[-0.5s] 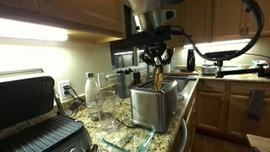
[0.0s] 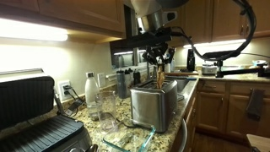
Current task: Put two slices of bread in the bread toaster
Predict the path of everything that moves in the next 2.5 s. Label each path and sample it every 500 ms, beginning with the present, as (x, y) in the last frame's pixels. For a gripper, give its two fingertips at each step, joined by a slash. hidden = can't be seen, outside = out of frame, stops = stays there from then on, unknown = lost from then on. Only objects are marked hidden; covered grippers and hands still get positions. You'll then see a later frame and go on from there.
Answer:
slice of bread: (160, 78) (160, 80) (159, 82) (158, 85) (158, 92) (158, 97)
gripper: (163, 71)/(161, 71) (165, 71)/(163, 71) (162, 74)/(159, 74) (162, 77)/(158, 77) (166, 75)/(153, 75) (167, 74)/(151, 74)

